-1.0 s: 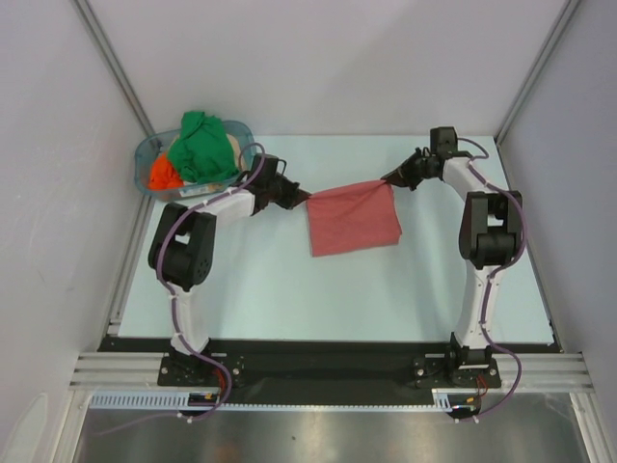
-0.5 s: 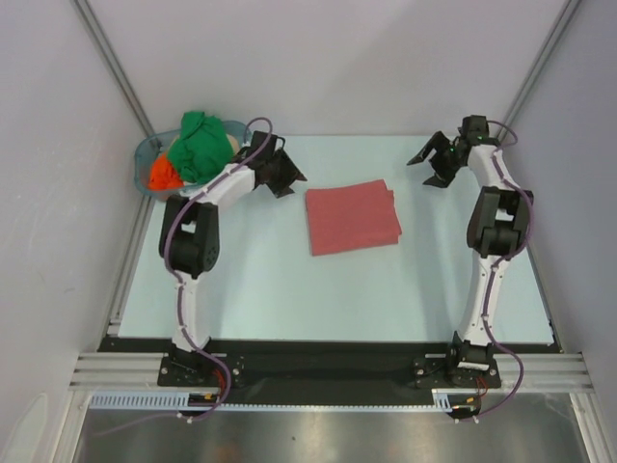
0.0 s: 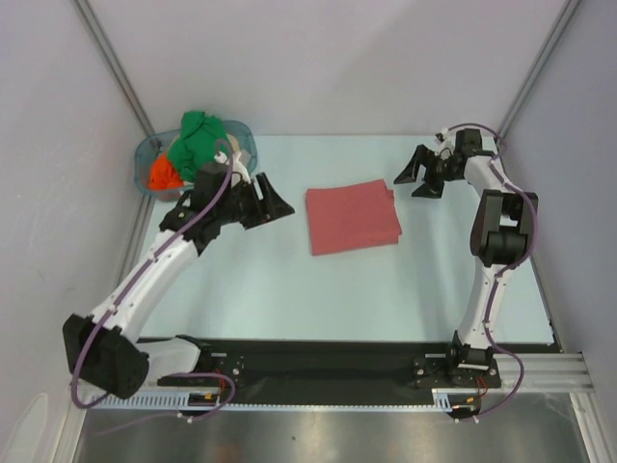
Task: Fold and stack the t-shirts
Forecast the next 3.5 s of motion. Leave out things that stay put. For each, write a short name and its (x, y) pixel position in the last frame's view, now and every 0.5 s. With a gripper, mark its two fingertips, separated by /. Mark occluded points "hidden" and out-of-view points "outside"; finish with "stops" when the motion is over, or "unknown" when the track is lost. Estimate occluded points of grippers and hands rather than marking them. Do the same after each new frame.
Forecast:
folded pink t-shirt: (353, 218) (353, 218) (355, 216) (388, 200) (432, 176) (448, 162) stops
robot's left gripper: (276, 216)/(293, 210) (271, 238)/(288, 233) (273, 238)/(289, 234) (275, 250)/(290, 245) (275, 270)/(290, 263) (276, 278)/(292, 270) (276, 278)/(292, 270) (274, 282)/(290, 275)
robot's right gripper: (395, 183)/(412, 195) (372, 186)/(386, 195) (383, 198)/(383, 198) (414, 189)/(414, 189) (467, 168)/(467, 168) (482, 148)/(482, 148) (479, 141)/(481, 140) (478, 145)/(508, 145)

